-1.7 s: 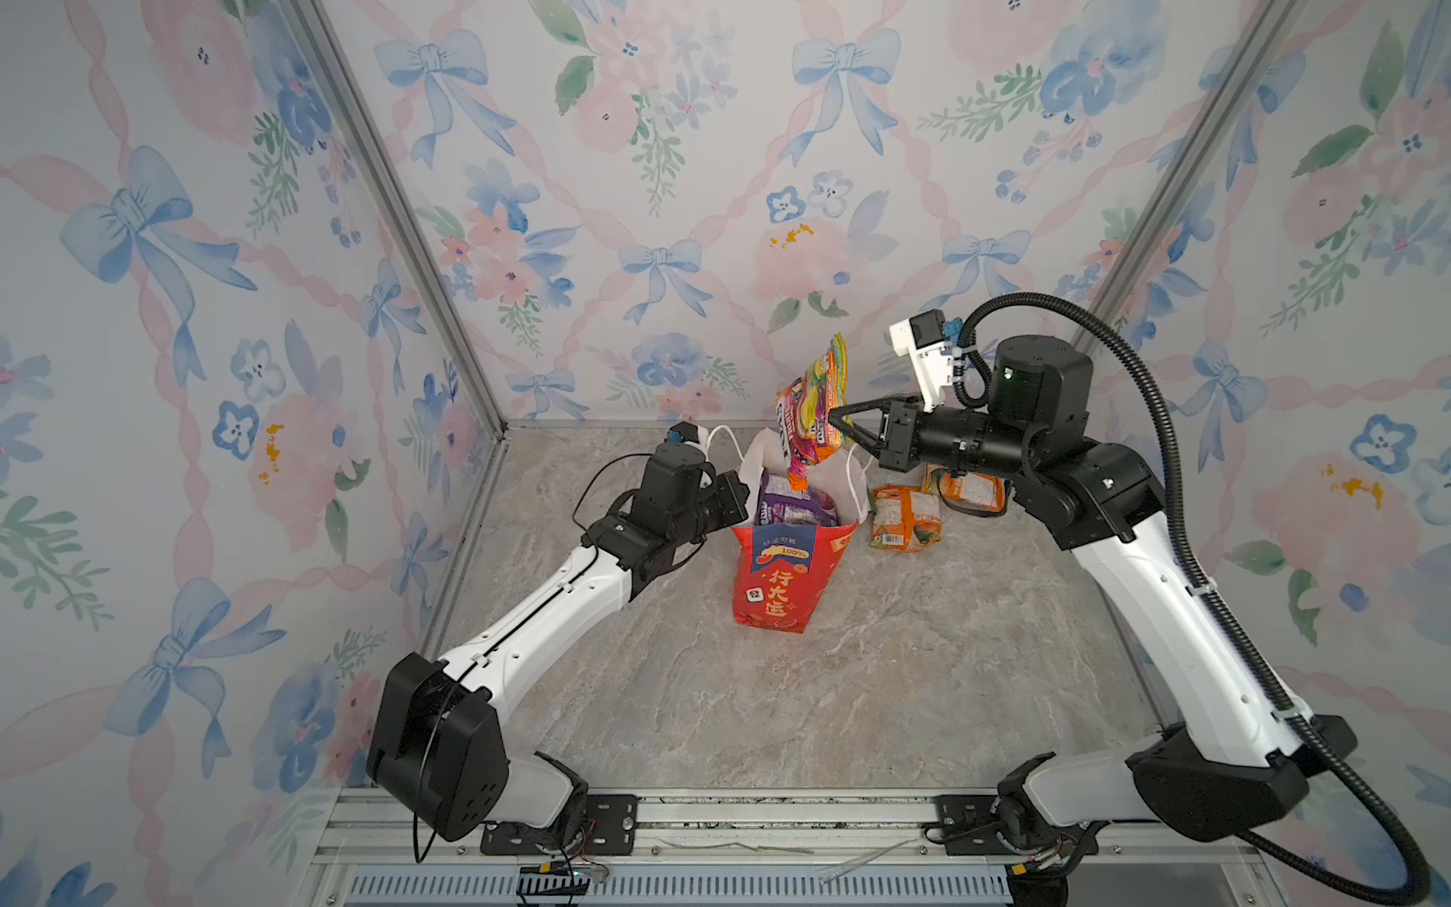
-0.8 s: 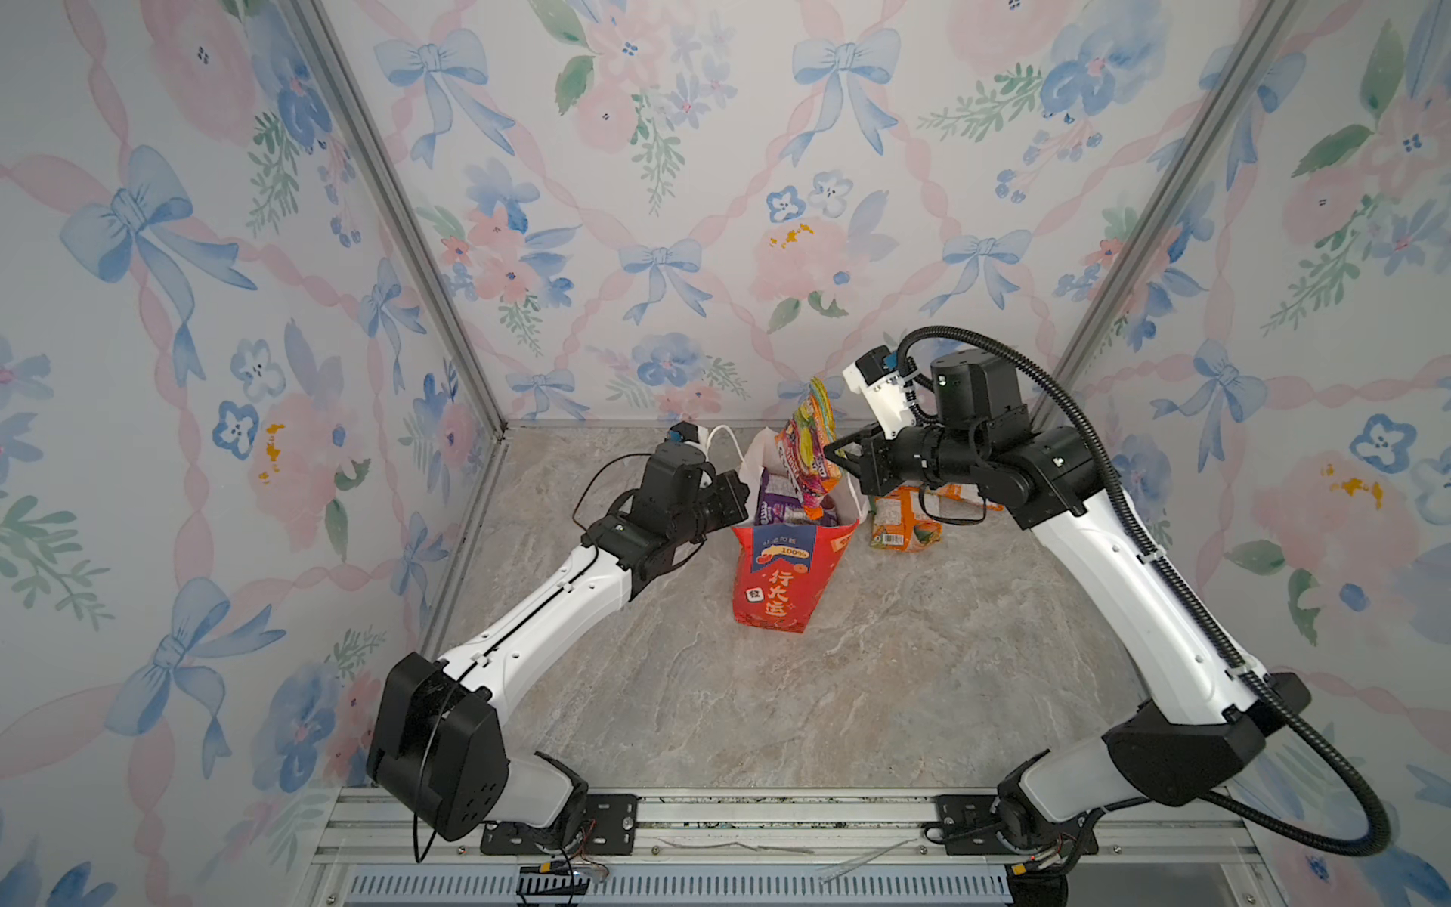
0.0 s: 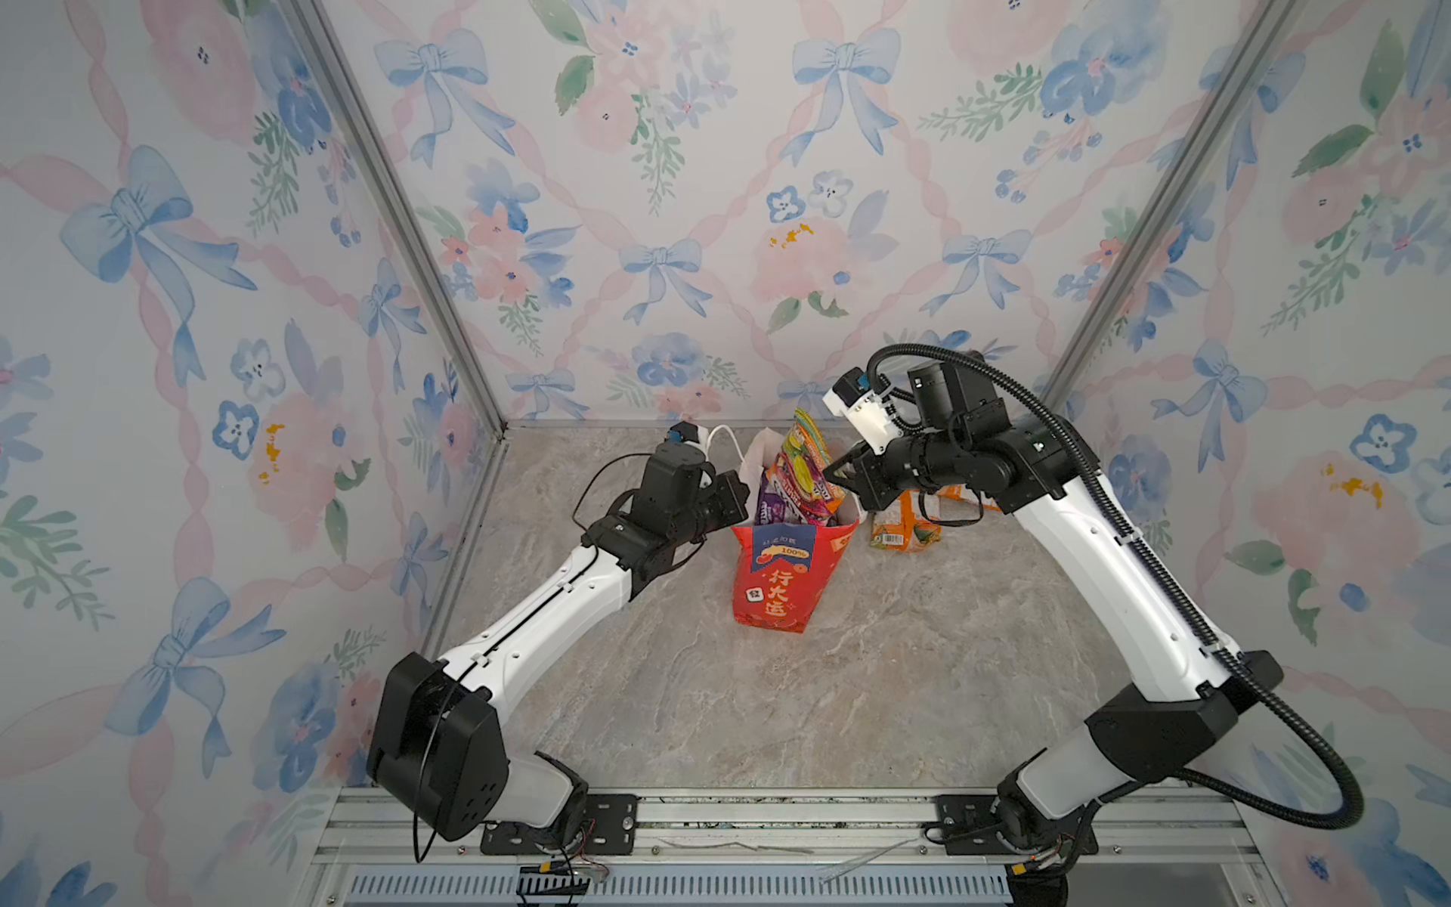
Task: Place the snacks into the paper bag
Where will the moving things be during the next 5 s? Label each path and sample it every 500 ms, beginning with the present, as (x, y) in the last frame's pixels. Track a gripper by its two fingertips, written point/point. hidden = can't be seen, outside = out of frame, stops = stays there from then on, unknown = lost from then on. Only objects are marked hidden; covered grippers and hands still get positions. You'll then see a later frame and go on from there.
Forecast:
yellow and pink snack packet: (803, 465) (793, 478) (787, 488) (791, 499) (791, 509) stops
robot's right gripper: (826, 474)/(829, 472) (816, 490)/(819, 487) (813, 496)/(815, 494) (814, 496)/(817, 492) (807, 488)/(819, 476) (815, 470)/(835, 450) (830, 474)/(850, 457) (885, 463)/(905, 453) (917, 459)/(940, 458) (947, 462)/(977, 478) (936, 468)/(965, 494)

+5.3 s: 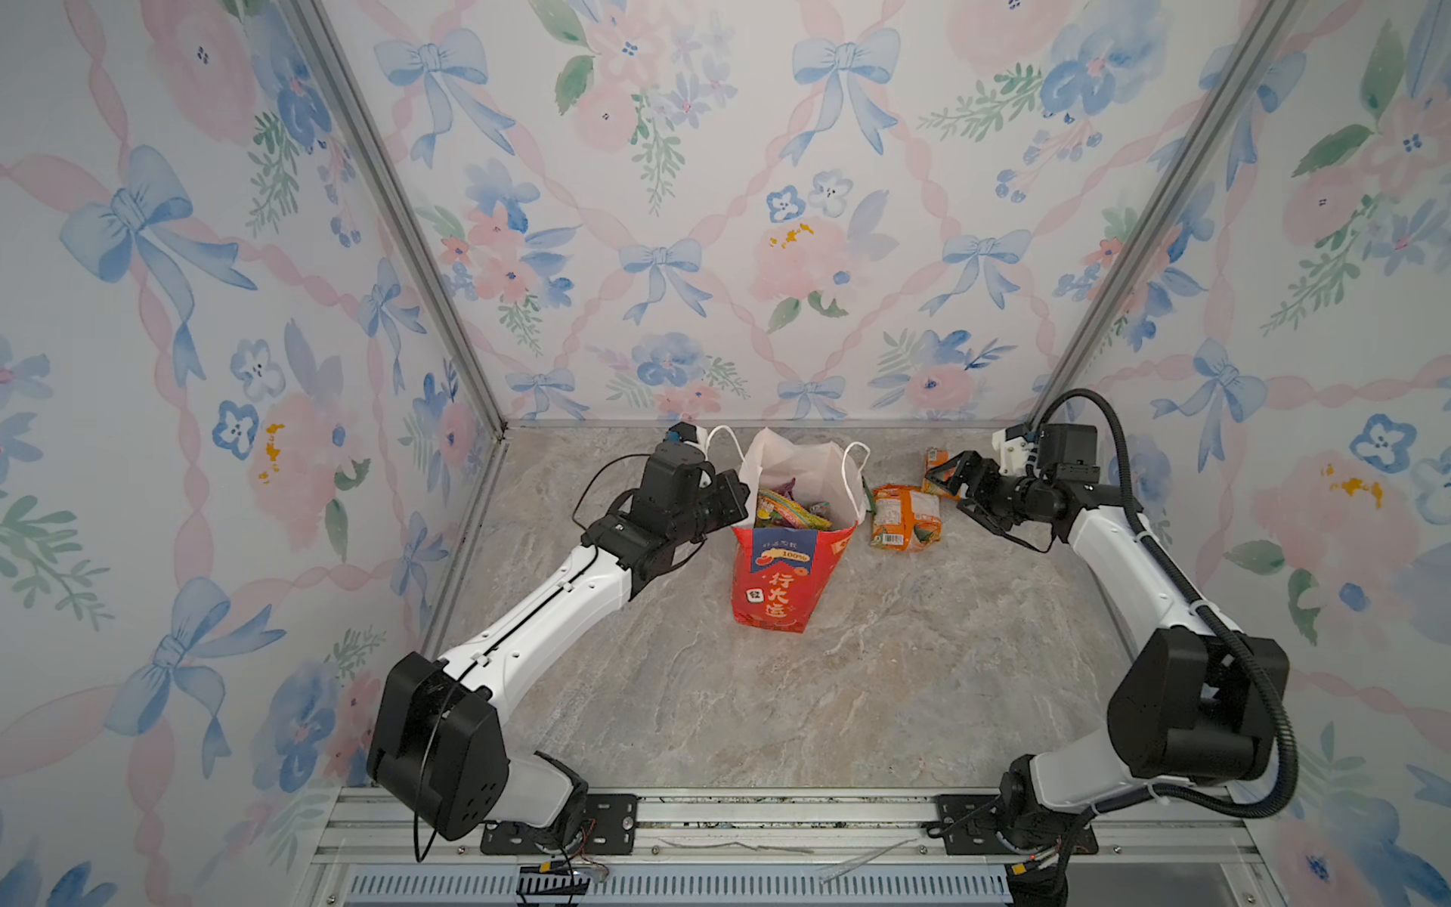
robot's right gripper: (929, 474)/(959, 504) (921, 489)/(954, 523) (920, 498)/(954, 528) (918, 508)/(951, 534) (921, 505)/(954, 532) (918, 503)/(948, 530) (906, 502)/(935, 526) (906, 506)/(930, 526) (898, 506)/(918, 527) (900, 510)/(913, 525) (905, 517)/(906, 519)

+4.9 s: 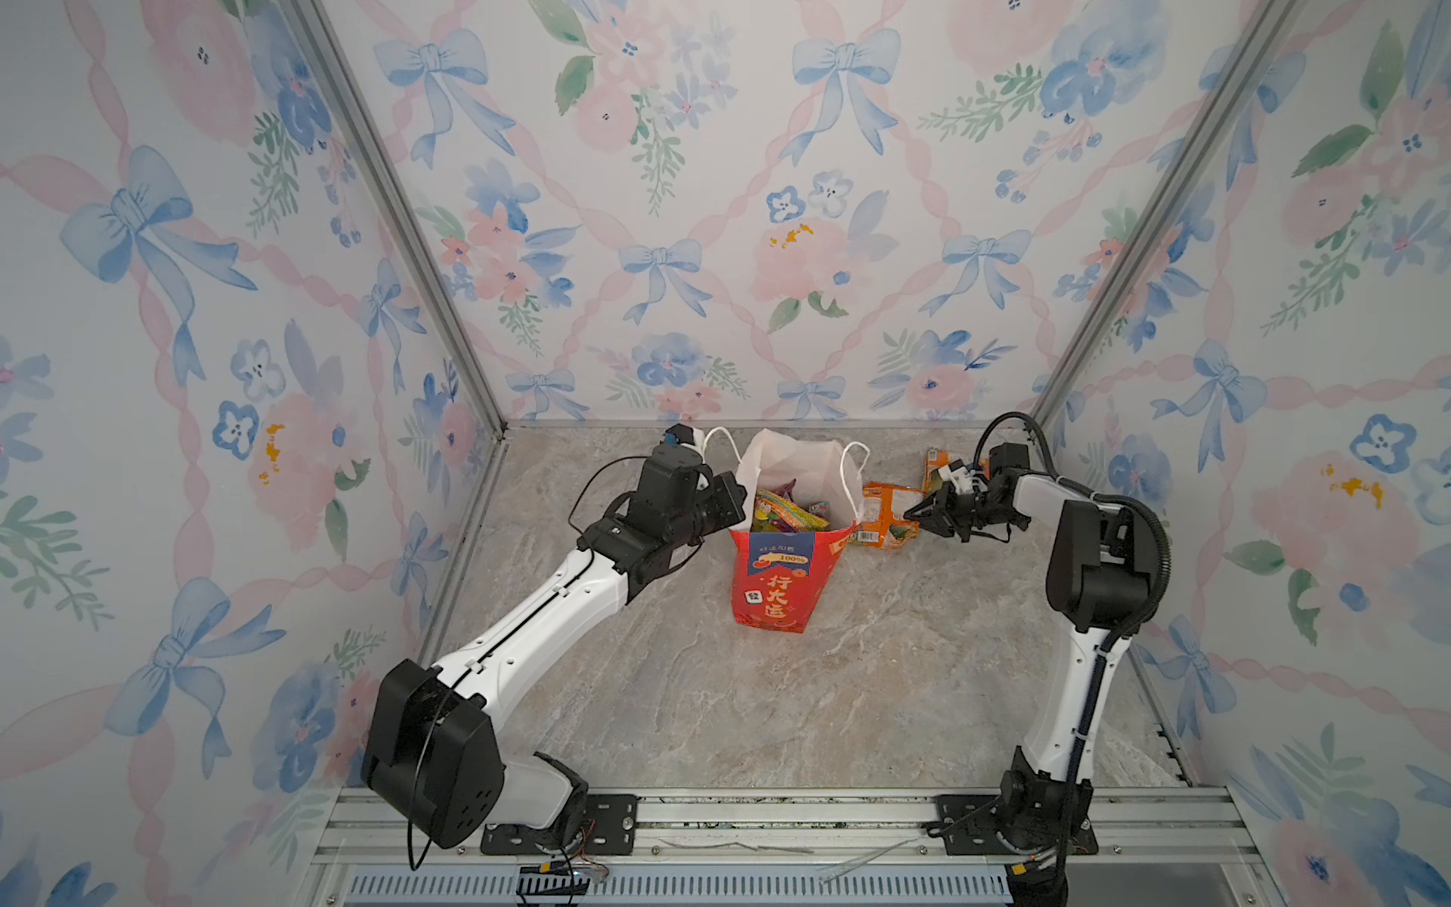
orange snack packet: (889, 515) (891, 515) (907, 492) (921, 449) (919, 385) (866, 390) (818, 425) (806, 453) (804, 476) (797, 488) (788, 493)
robot's right gripper: (904, 516)/(908, 521) (907, 513)/(909, 515) (919, 483)/(920, 485) (932, 439)/(933, 441) (933, 382)/(934, 383) (884, 389)/(886, 388) (824, 433)/(827, 433) (809, 455)/(812, 454) (809, 479)/(812, 478) (797, 491)/(800, 490) (787, 498)/(791, 497)

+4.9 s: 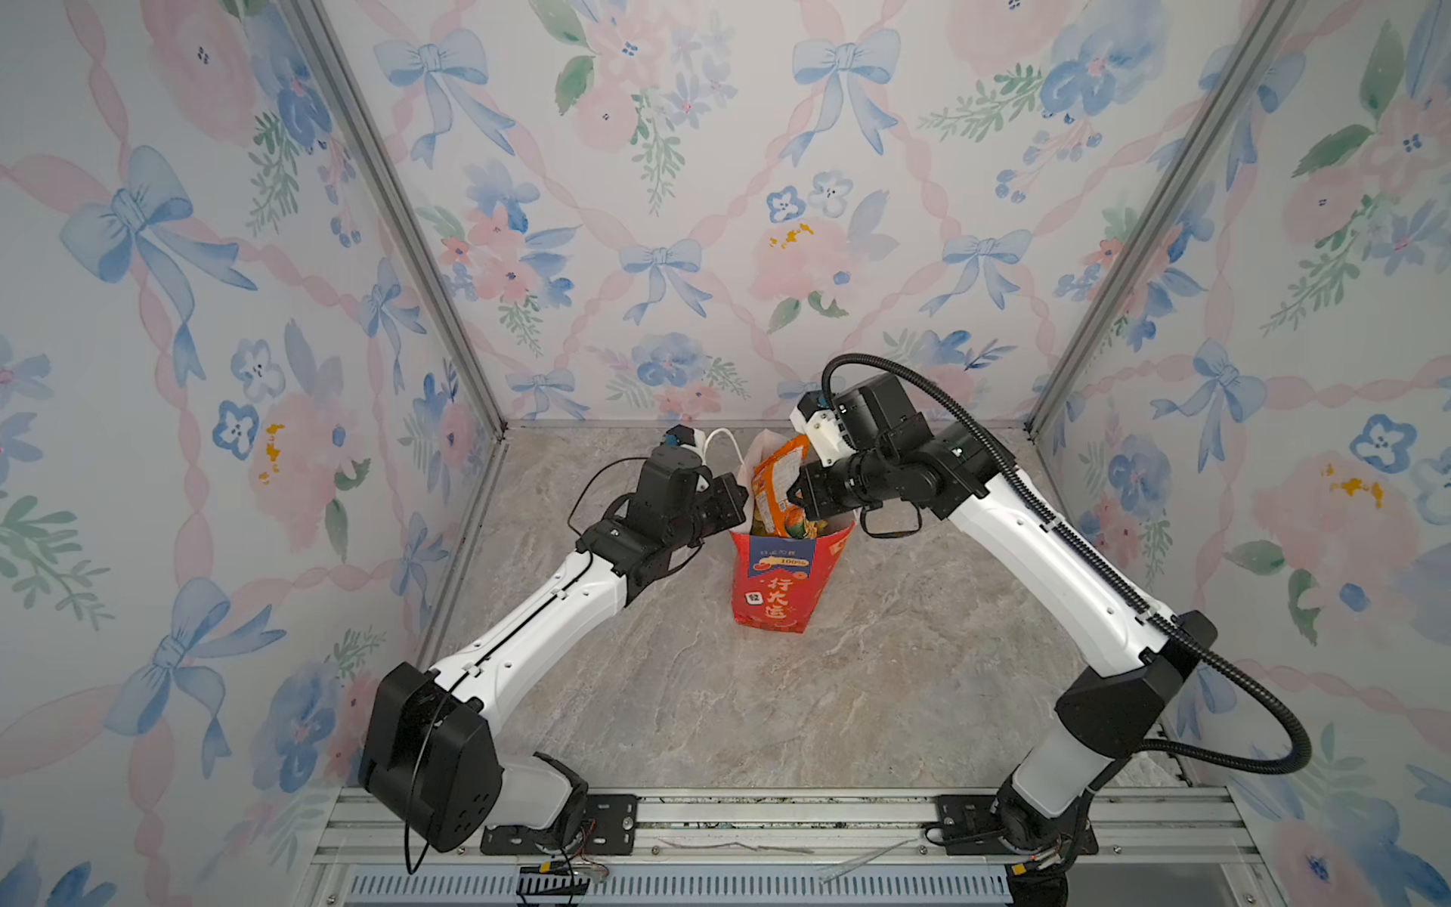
orange snack packet: (789, 492) (787, 499) (787, 524) stops
robot's right gripper: (790, 496)/(793, 495) (781, 503)/(785, 502) (771, 489)/(790, 484) (822, 452)/(848, 452) (910, 459)/(936, 485) (899, 484)/(919, 517) (872, 500)/(887, 535) (856, 509)/(868, 544) (854, 499)/(863, 533) (848, 484)/(854, 517) (844, 476)/(849, 509)

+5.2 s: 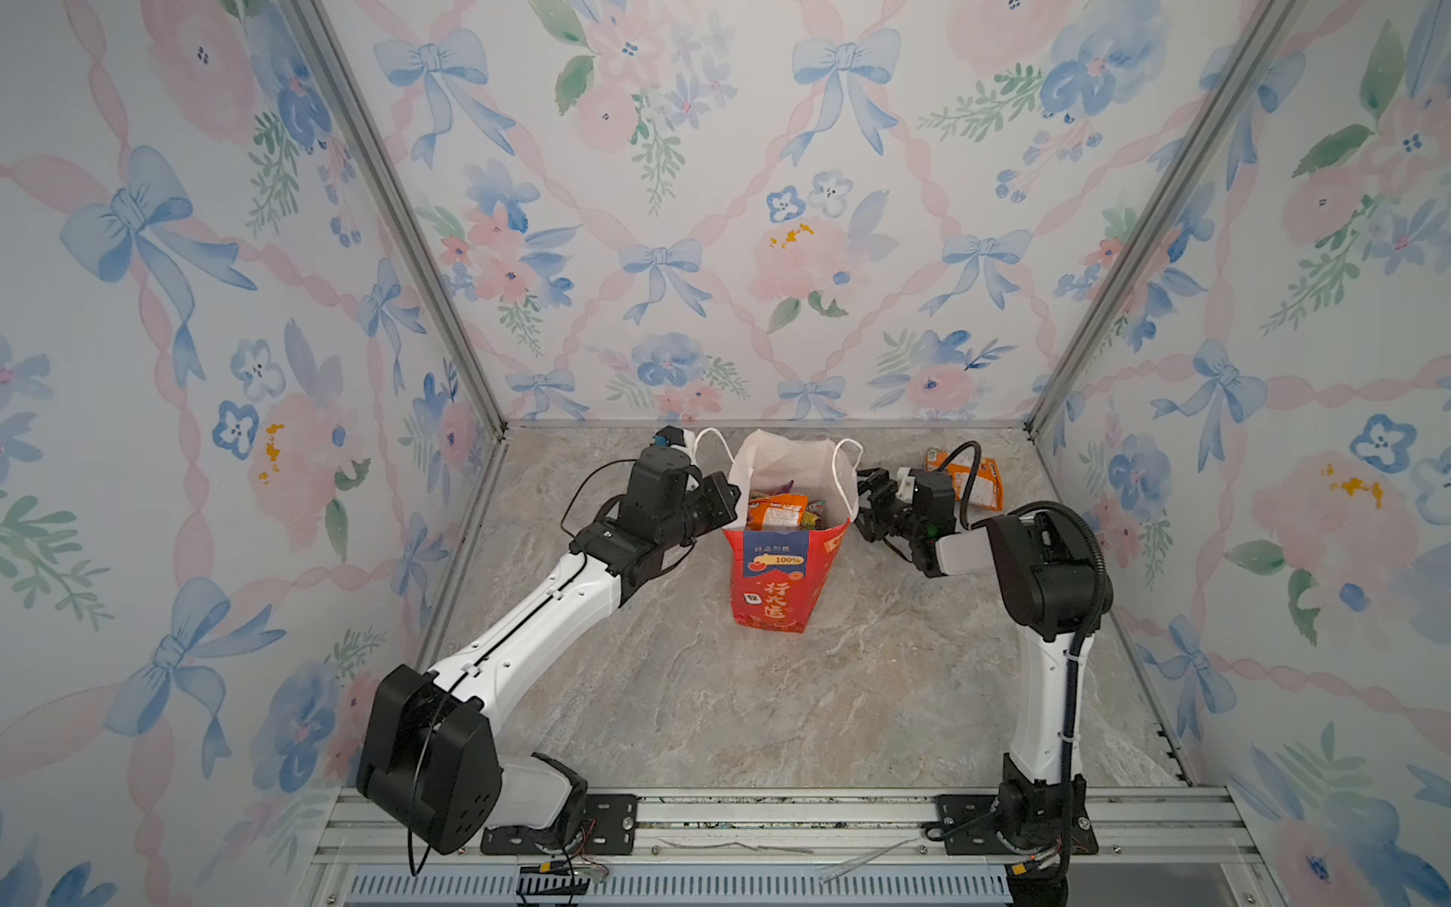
green snack packet: hidden hidden hidden hidden hidden (868, 456) (896, 399) (885, 370) (817, 405) (802, 443) (795, 478)
robot's right gripper: (843, 474)/(849, 508) (841, 477)/(847, 507) (841, 488)/(845, 507) (843, 498)/(844, 501) (849, 496)/(850, 498) (886, 453)/(887, 455) (915, 422)/(918, 423) (927, 350)/(930, 350) (848, 404)/(851, 402) (828, 435)/(830, 433) (813, 474)/(815, 473)

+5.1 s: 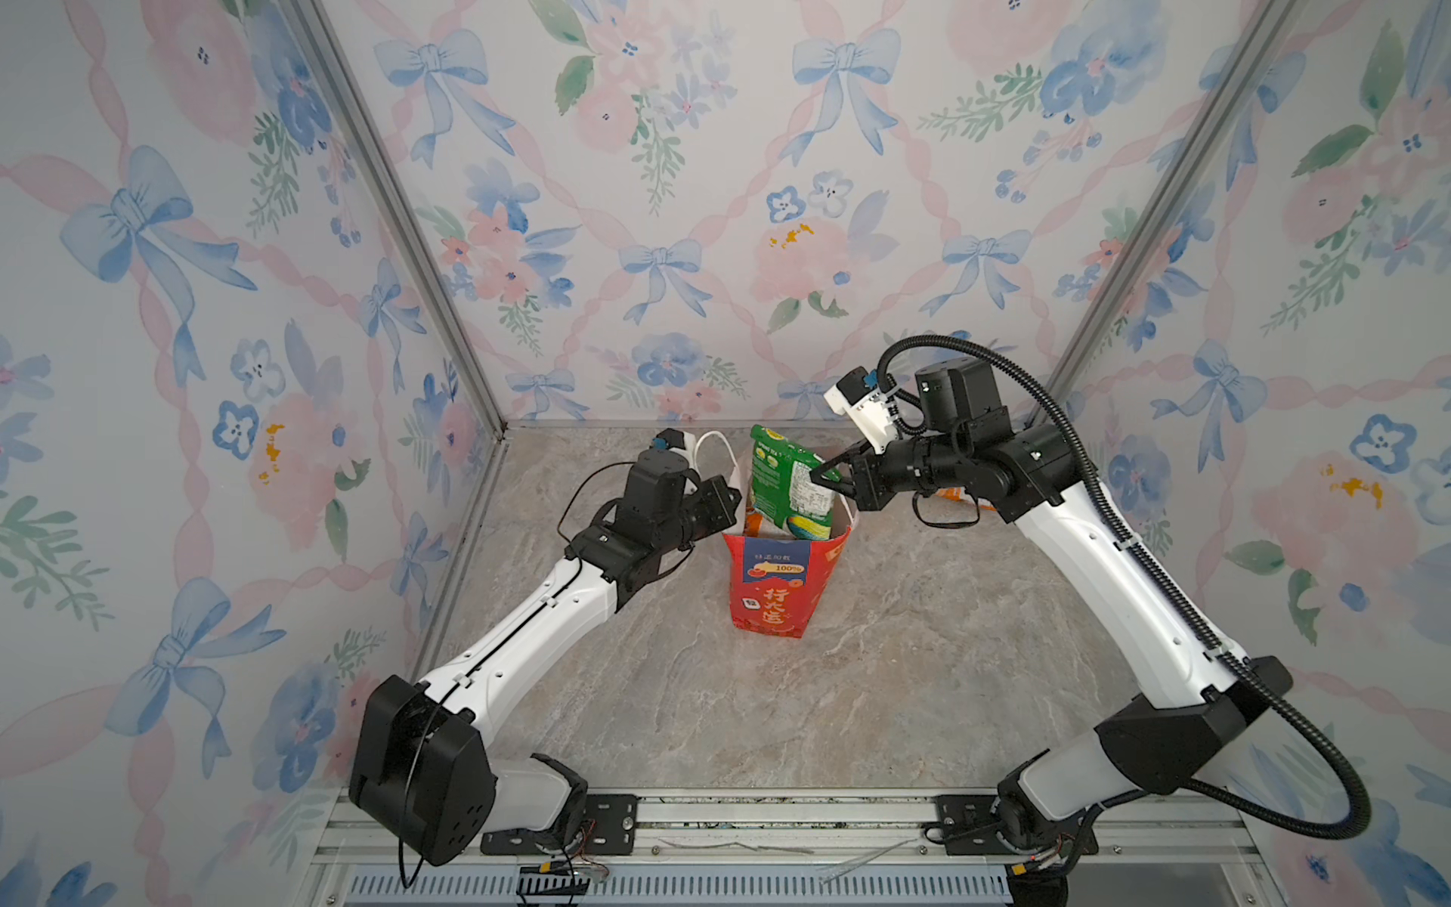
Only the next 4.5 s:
robot's right gripper: (813, 476)/(815, 474) (803, 496)/(805, 494) (800, 499)/(803, 497) (802, 500)/(805, 498) (805, 497)/(807, 495) (803, 494)/(810, 490) (807, 490)/(814, 486) (821, 478)/(835, 471) (839, 457)/(861, 445) (962, 427)/(993, 438)

